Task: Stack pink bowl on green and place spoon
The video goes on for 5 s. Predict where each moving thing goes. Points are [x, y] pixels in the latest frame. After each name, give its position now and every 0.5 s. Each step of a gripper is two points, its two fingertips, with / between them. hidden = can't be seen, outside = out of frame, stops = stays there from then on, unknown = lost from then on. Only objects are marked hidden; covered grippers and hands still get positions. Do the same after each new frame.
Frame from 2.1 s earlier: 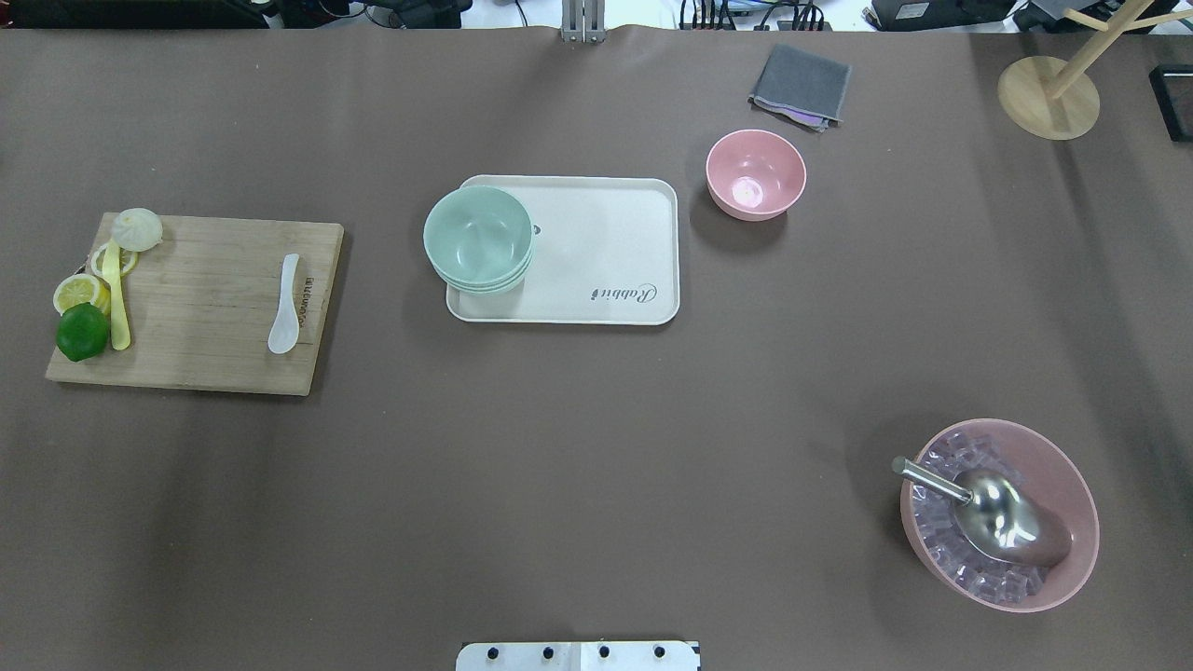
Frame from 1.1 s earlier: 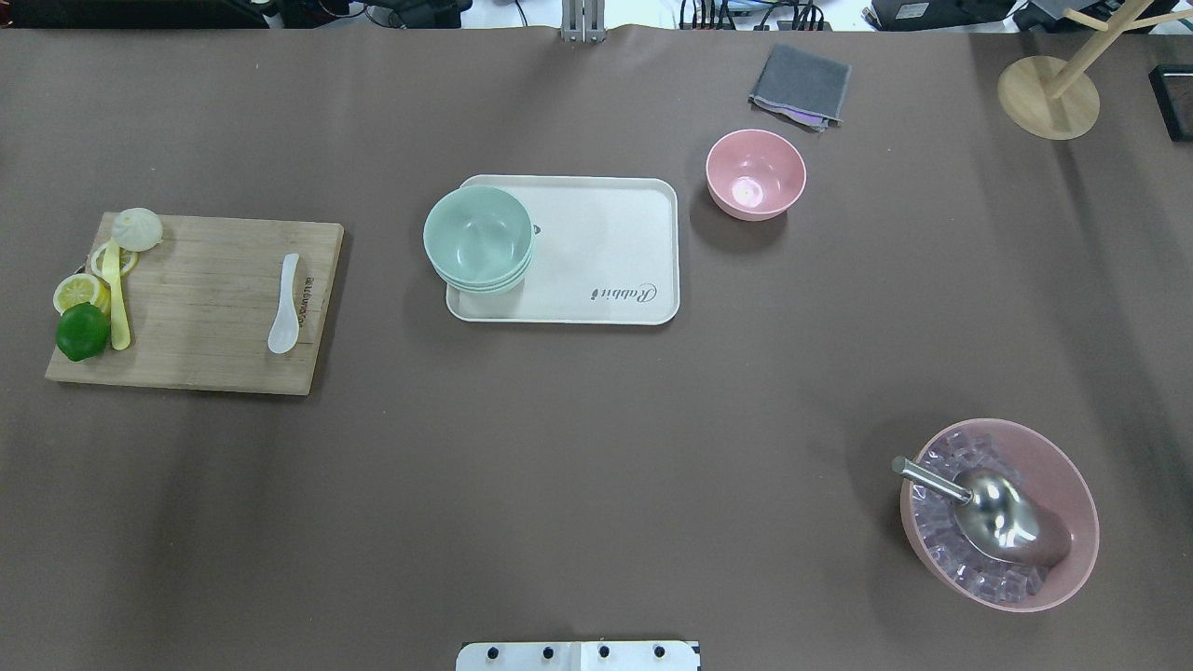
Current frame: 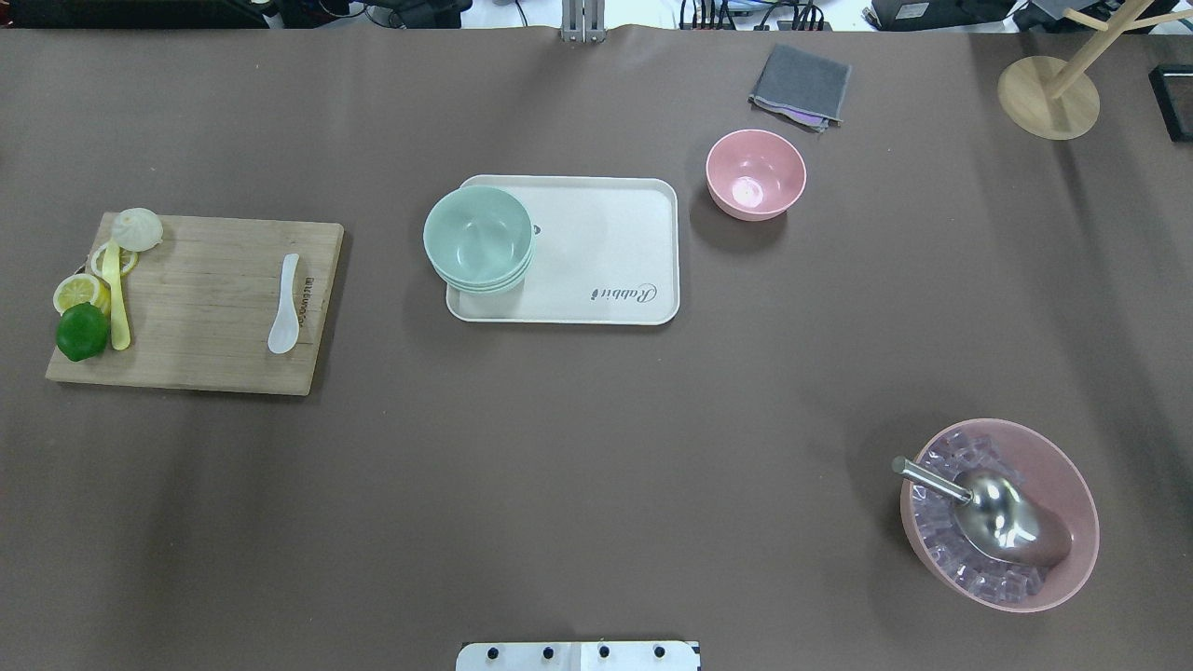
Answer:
robot's right gripper: outside outside outside outside outside outside [1118, 162]/[1187, 168] [986, 149]/[1051, 158] [863, 151]/[923, 170] [801, 165]/[861, 181] [774, 177]/[833, 192]

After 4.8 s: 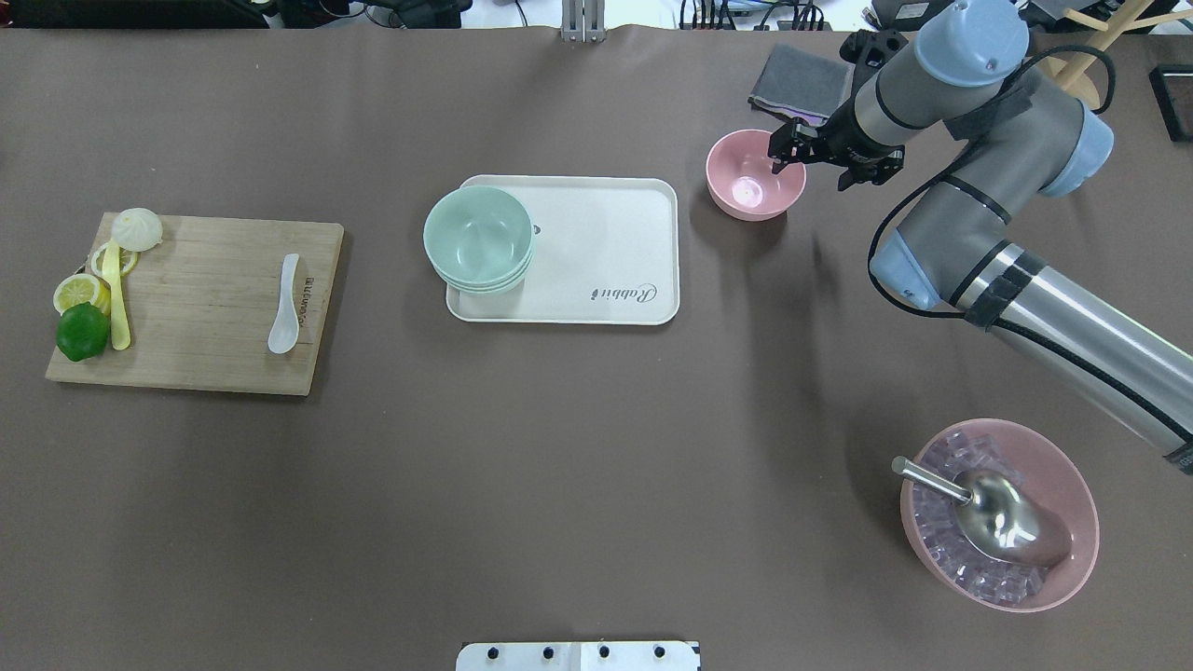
small pink bowl: [755, 175] [755, 175] [755, 174] [754, 166] [753, 154] [750, 130] [744, 110] [738, 103] stops
robot's left gripper: outside outside outside/[24, 149] [28, 172]/[92, 156] [128, 213]/[196, 194] [205, 250]/[278, 239] [247, 279]/[317, 273] [259, 282]/[324, 279] [265, 284]/[318, 282] [267, 287]/[310, 285] [268, 288]/[308, 286]
robot's right gripper: [778, 171]/[838, 186] [776, 180]/[832, 195] [792, 193]/[806, 197] [795, 182]/[798, 183] [793, 159]/[796, 160] [792, 144]/[794, 145] [787, 134]/[790, 135] [781, 128]/[784, 129] [779, 128]/[782, 129] stops

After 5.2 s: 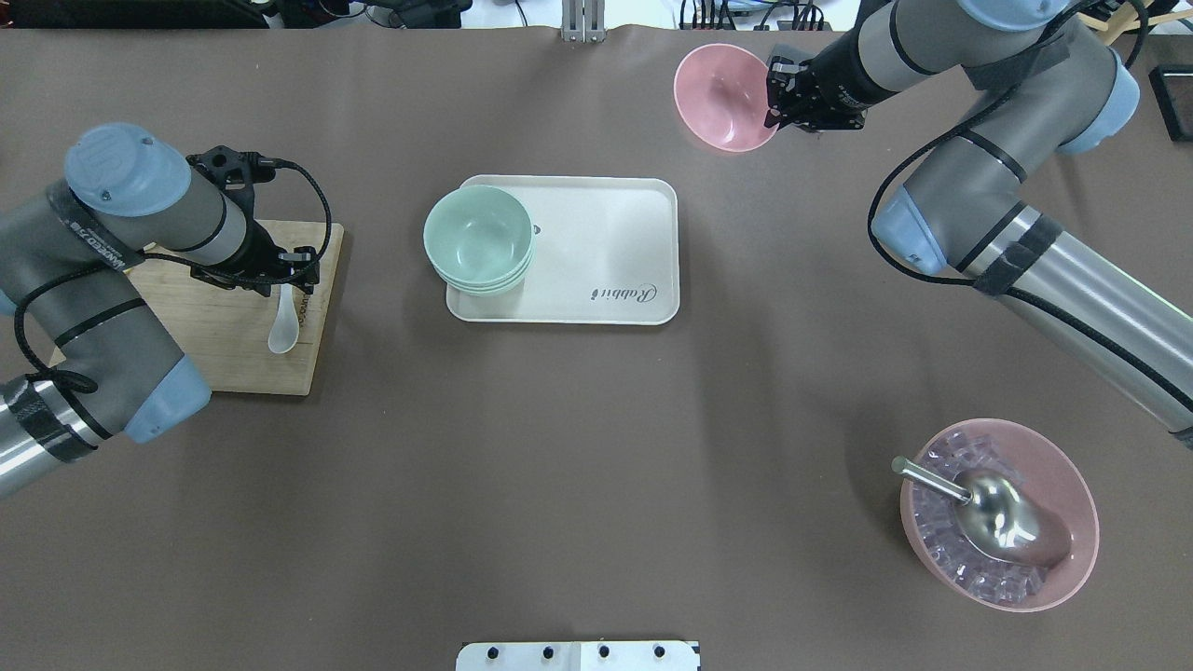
small pink bowl: [725, 97] [713, 92] [684, 96] [652, 102] [612, 111] [531, 135] [495, 153] [475, 164] [471, 175] [467, 193] [468, 206]
white spoon: [285, 309] [285, 309] [285, 304] [284, 298] [280, 289] [262, 272] [252, 277] [245, 280] stops
robot's left gripper: [269, 289]/[309, 287] [270, 291]/[306, 289] [276, 291]/[301, 290] [286, 290]/[298, 289] [280, 262]/[292, 261] [264, 248]/[276, 246] [253, 253]/[265, 252] stops
robot's right gripper: [765, 121]/[767, 122] [754, 118]/[756, 120] [750, 120]/[752, 122] [735, 120]/[738, 121] [661, 135]/[664, 136] [583, 159]/[585, 161] [535, 181]/[538, 182] [524, 197]/[527, 199] [521, 208]/[524, 210] [516, 230]/[518, 231] [521, 236]/[523, 237]

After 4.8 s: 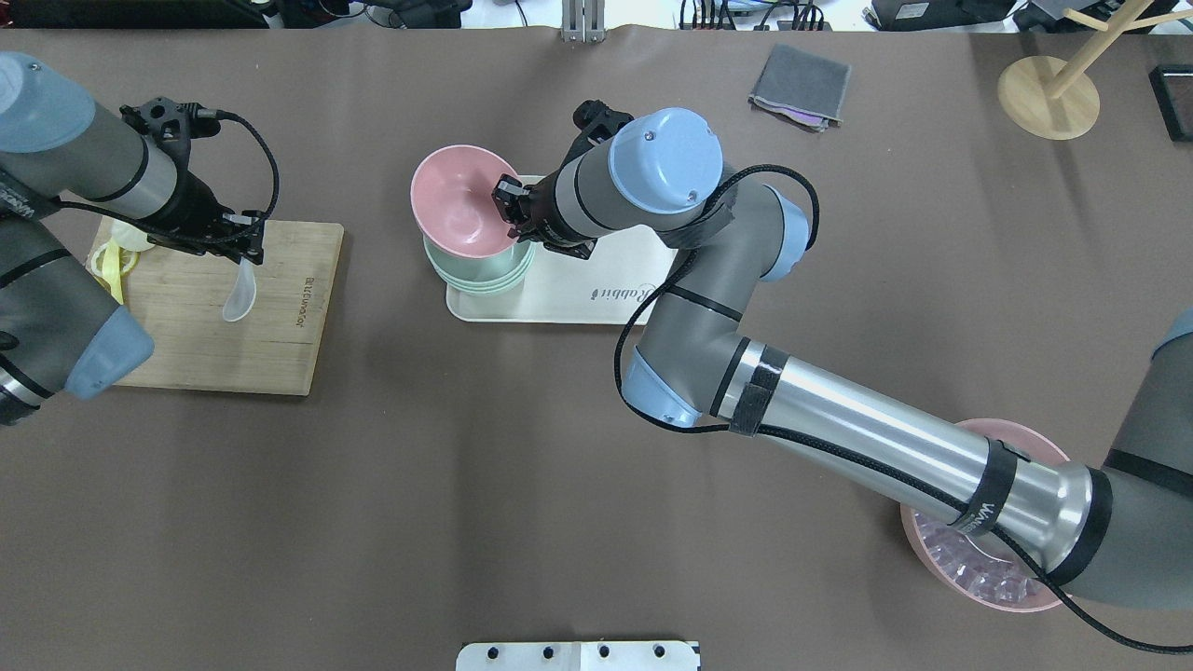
small pink bowl: [466, 201] [470, 213] [474, 224] stops
white spoon: [241, 281] [241, 281] [241, 281] [241, 281] [290, 248] [357, 209] [434, 207] [472, 205] [481, 206] [482, 211] [483, 216]
robot's left gripper: [246, 258]/[258, 257] [246, 258]/[258, 257] [246, 258]/[258, 257] [247, 257]/[259, 256] [279, 235]/[291, 234] [375, 180]/[387, 178] [457, 182]/[469, 182] [480, 180]/[492, 179] [469, 172]/[503, 170] [369, 135]/[431, 121] [166, 110]/[232, 102]
robot's right gripper: [518, 233]/[520, 235] [523, 239]/[526, 240] [523, 241]/[525, 243] [517, 234]/[543, 248] [495, 206]/[557, 240] [524, 175]/[587, 213] [554, 166]/[616, 202] [557, 164]/[617, 201] [575, 167]/[636, 203] [701, 159]/[760, 192] [936, 163]/[991, 185]

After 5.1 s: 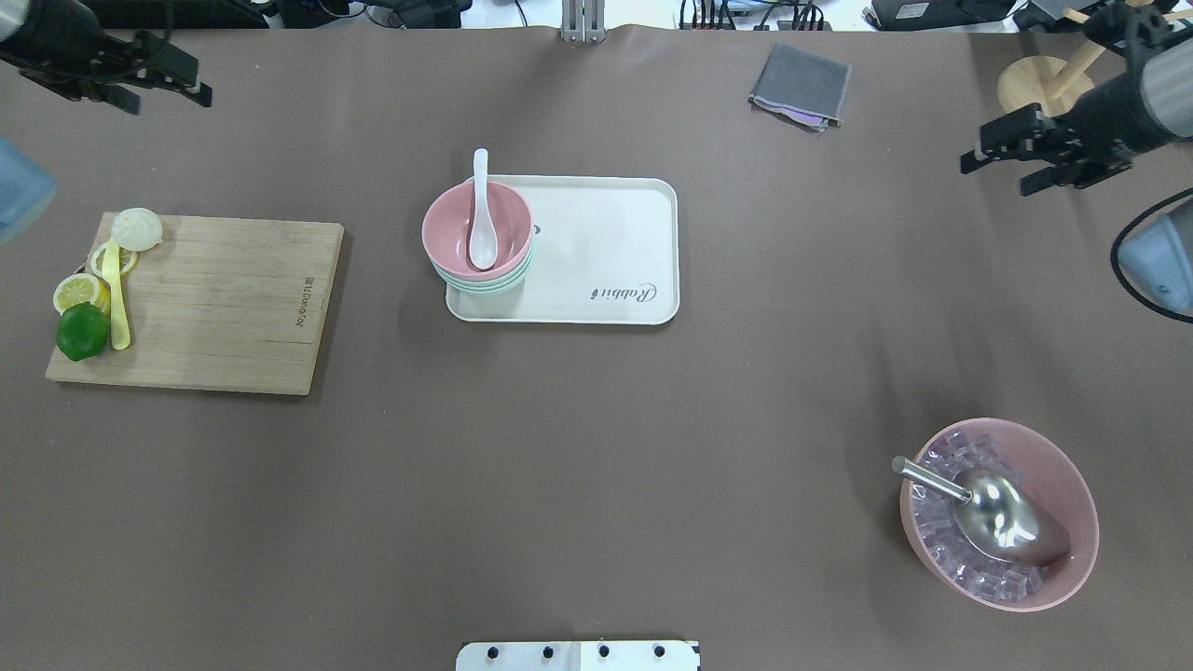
robot's left gripper: [139, 107]/[206, 102] outside/[51, 132] outside outside outside outside stops
robot's right gripper: [962, 170]/[1018, 190] [1162, 239]/outside outside outside outside outside outside outside outside stops

